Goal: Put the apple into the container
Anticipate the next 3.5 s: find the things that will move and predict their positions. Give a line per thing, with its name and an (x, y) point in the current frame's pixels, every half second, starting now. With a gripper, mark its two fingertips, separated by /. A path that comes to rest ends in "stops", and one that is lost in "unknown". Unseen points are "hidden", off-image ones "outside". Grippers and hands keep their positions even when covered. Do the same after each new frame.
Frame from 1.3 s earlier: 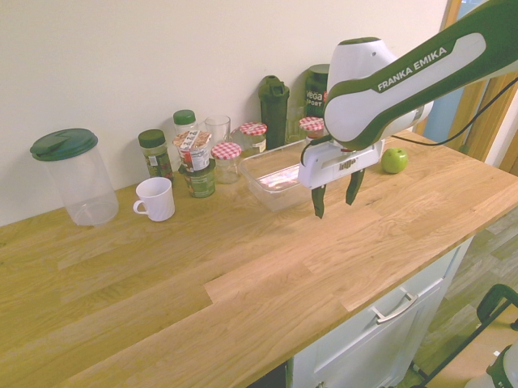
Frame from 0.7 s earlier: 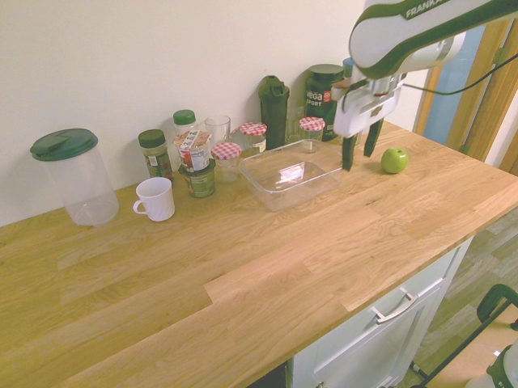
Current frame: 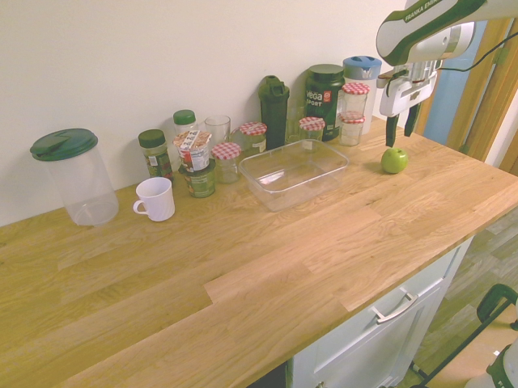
green apple: (394, 161) (394, 161) (395, 161) (393, 157) (349, 145) (314, 152) (313, 173) (312, 179)
robot gripper: (390, 146)/(407, 136) (387, 160)/(406, 151) (384, 168)/(404, 157) (383, 165)/(402, 153) (339, 155)/(360, 143) (304, 164)/(326, 152) (303, 183)/(325, 171) (303, 185)/(326, 174)

